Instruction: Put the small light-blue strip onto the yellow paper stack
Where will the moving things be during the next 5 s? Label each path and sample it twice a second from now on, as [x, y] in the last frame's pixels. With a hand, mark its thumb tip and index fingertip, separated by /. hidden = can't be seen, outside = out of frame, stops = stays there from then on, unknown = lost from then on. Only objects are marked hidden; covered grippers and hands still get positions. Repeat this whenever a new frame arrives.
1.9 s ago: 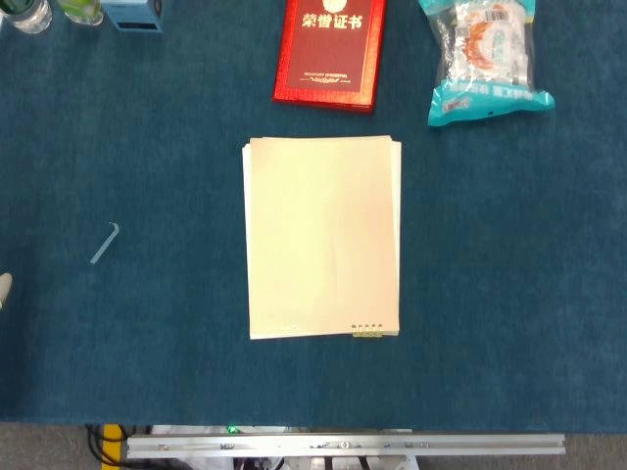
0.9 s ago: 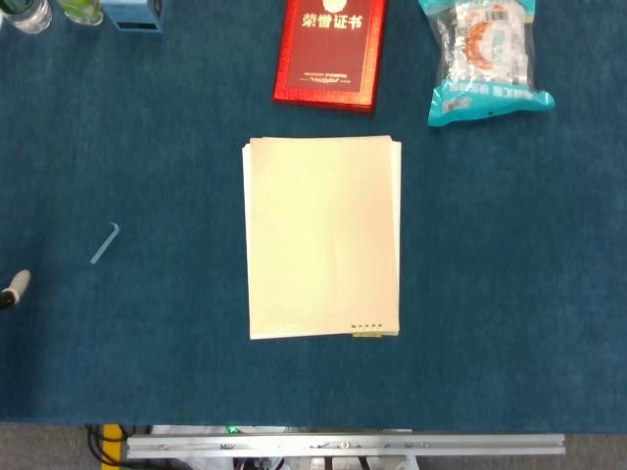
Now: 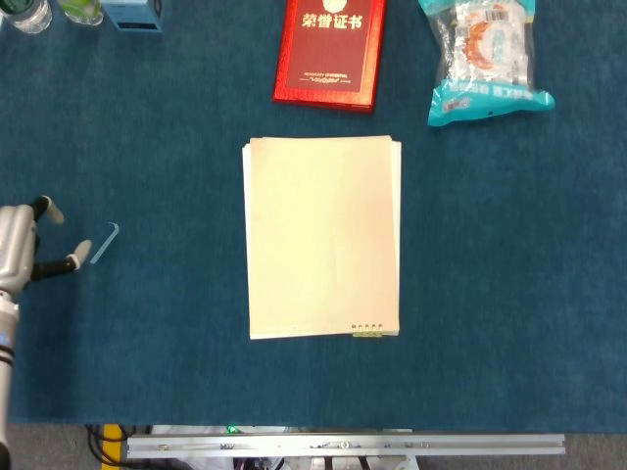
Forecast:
small light-blue strip: [106, 243] [106, 243] [106, 243] [106, 243] [106, 243] [106, 243] [105, 243] [105, 243] [106, 241] [117, 230] [183, 220]
silver five-fingered robot hand: [88, 243]/[61, 220] [106, 245]/[80, 225] [111, 256]/[95, 227] [114, 255]/[96, 232] [119, 256]/[102, 233] [113, 251]/[101, 236] [108, 248]/[100, 240] [106, 246]/[102, 243] [107, 244]/[103, 242] [118, 233]/[114, 230] [183, 224]/[181, 219]

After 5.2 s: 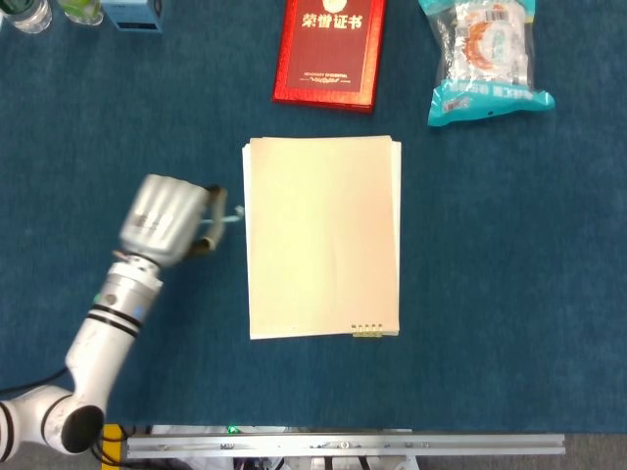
small light-blue strip: [220, 219] [273, 245] [276, 247] [277, 253] [278, 256] [278, 256] [279, 256] [279, 257] hidden hidden hidden
silver five-fingered robot hand: [219, 224]/[218, 218] [270, 249]/[271, 243] [273, 251]/[275, 246] [273, 260]/[277, 252] [275, 270]/[282, 258] [277, 273]/[288, 256] [283, 277]/[295, 261] [288, 282]/[299, 266] [290, 285]/[302, 268] stops

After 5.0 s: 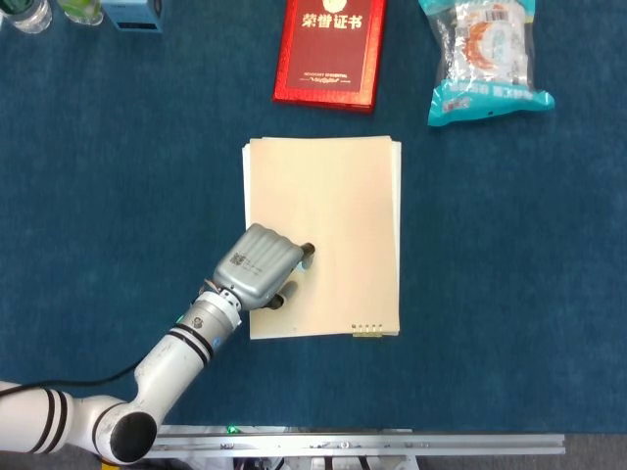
silver five-fingered robot hand: [294, 283]/[306, 266] [296, 285]/[307, 268] [297, 288]/[308, 272] [296, 283]/[307, 266] [299, 279]/[310, 263] [294, 280]/[306, 264] [287, 277]/[299, 260] [281, 278]/[292, 261] [281, 280]/[292, 264] [264, 269]/[275, 250] [162, 217]/[173, 183]

